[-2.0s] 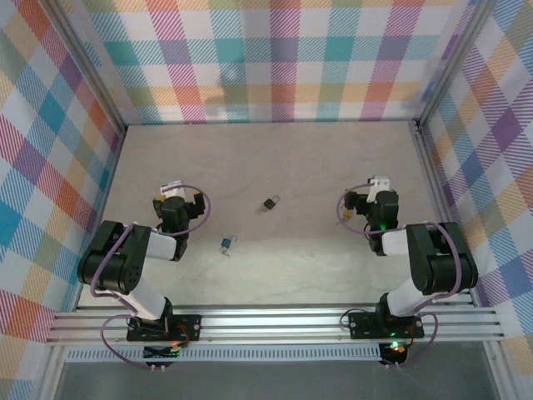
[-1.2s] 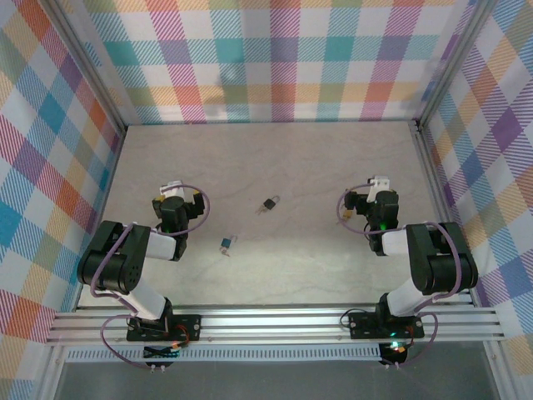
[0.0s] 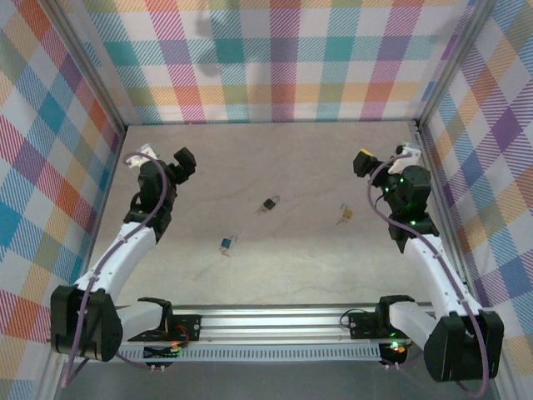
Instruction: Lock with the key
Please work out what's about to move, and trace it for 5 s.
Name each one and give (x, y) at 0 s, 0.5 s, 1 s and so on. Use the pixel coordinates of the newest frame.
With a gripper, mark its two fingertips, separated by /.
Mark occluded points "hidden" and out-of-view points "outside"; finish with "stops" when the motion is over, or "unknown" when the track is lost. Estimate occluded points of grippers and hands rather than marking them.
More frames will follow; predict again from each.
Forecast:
small silver key: (224, 252) (224, 252) (224, 252) (224, 252) (224, 252) (224, 252) (224, 252) (225, 252) (227, 252) (230, 253) (239, 252)
robot's left gripper: (158, 168)/(183, 152) (180, 201)/(203, 185) (201, 234)/(231, 229) (200, 243)/(230, 240) (205, 244)/(228, 243) (209, 242)/(232, 242) (216, 241)/(231, 242) (221, 241)/(231, 242) (223, 241)/(229, 242) (225, 243)/(230, 243) (236, 242)/(241, 242)
robot's right gripper: (363, 152)/(391, 158) (349, 174)/(370, 186) (325, 192)/(349, 198) (318, 196)/(342, 201) (316, 200)/(340, 204) (316, 200)/(340, 204) (316, 200)/(340, 204) (316, 200)/(340, 204) (315, 200)/(339, 204) (310, 204)/(334, 208) (300, 209)/(320, 212)

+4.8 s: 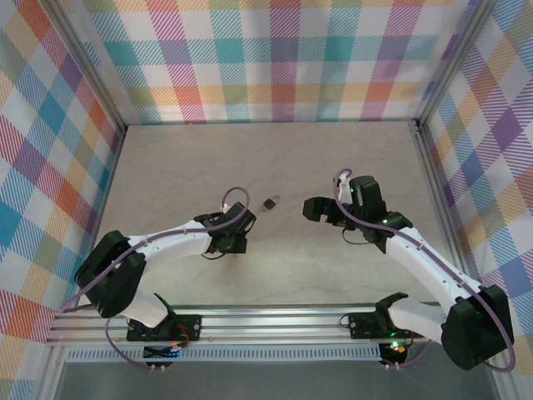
small silver key: (234, 253) (247, 251) (258, 245) (267, 244) (269, 245) (270, 247) (271, 249) (274, 250) stops
robot's left gripper: (232, 242)/(237, 243) (245, 239)/(250, 240) (260, 233)/(264, 233) (268, 232)/(271, 232) (272, 236)/(275, 236) (271, 235)/(274, 235) (272, 237)/(275, 237) (275, 237)/(284, 239) (275, 238)/(281, 240) (272, 241)/(277, 242) (272, 239)/(276, 239)
robot's right gripper: (304, 208)/(326, 211) (293, 212)/(308, 215) (277, 226)/(286, 226) (274, 228)/(281, 227) (277, 226)/(281, 225) (278, 224)/(280, 224) (278, 225)/(278, 225) stops

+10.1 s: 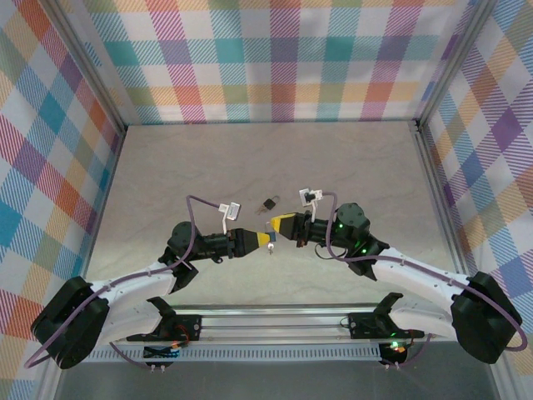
blue padlock: (270, 234) (271, 234) (272, 234) (272, 235) (270, 237) (271, 239) (274, 236) (271, 245) (268, 255) stops
small silver key: (271, 248) (271, 248) (272, 246) (272, 248) (271, 252) (270, 251) (272, 247) (268, 255) (264, 263) stops
robot's left gripper: (270, 237)/(269, 238) (271, 237)/(271, 237) (272, 237)/(271, 237) (273, 237)/(273, 237) (269, 241)/(269, 241) (269, 247)/(269, 247) (271, 245)/(271, 246) (258, 261)/(258, 261) (264, 261)/(264, 262) (269, 256)/(269, 256) (270, 257)/(270, 258)
robot's right gripper: (272, 221)/(272, 221) (273, 221)/(273, 221) (273, 220)/(273, 220) (273, 219)/(273, 219) (274, 222)/(274, 222) (282, 225)/(285, 219) (293, 226)/(306, 212) (291, 244)/(297, 227) (286, 256)/(286, 239) (279, 261)/(279, 247) (276, 256)/(278, 244)

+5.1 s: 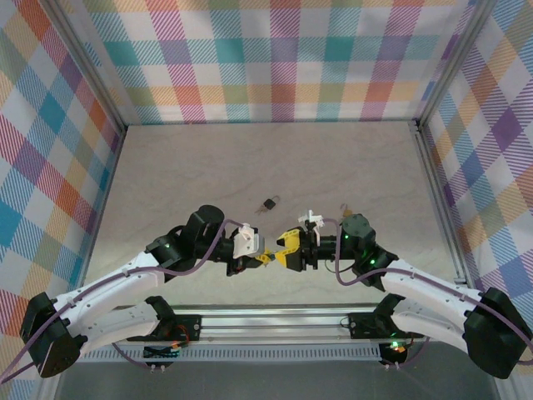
robot's right gripper: (276, 255)/(277, 243) (275, 254)/(275, 246) (276, 254)/(276, 249) (275, 252)/(275, 251) (276, 254)/(276, 254) (275, 255)/(275, 255) (272, 256)/(272, 256) (270, 255)/(270, 255) (267, 252)/(267, 252) stops

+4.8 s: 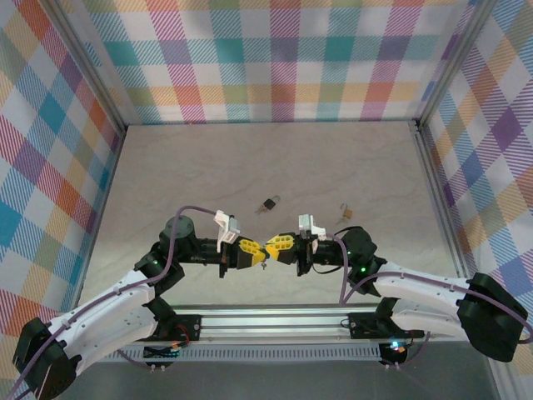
blue padlock: (266, 252) (266, 253) (267, 254) (267, 254) (275, 252) (279, 231) (276, 224) (273, 221) (271, 217) stops
small silver key: (264, 264) (263, 264) (261, 264) (260, 263) (272, 261) (274, 240) (270, 235) (267, 231) (265, 227) stops
robot's left gripper: (264, 252)/(264, 252) (263, 252)/(263, 252) (264, 251)/(264, 251) (264, 246)/(264, 251) (260, 230)/(260, 243) (259, 228)/(262, 238) (267, 226)/(269, 233) (266, 227)/(268, 234) (266, 227)/(267, 233) (260, 223)/(261, 227) (258, 221)/(260, 225)
robot's right gripper: (266, 248)/(266, 248) (267, 247)/(267, 247) (269, 248)/(269, 248) (271, 249)/(271, 249) (277, 253)/(277, 253) (285, 222)/(285, 222) (281, 220)/(281, 220) (282, 211)/(282, 211) (277, 208)/(277, 208) stops

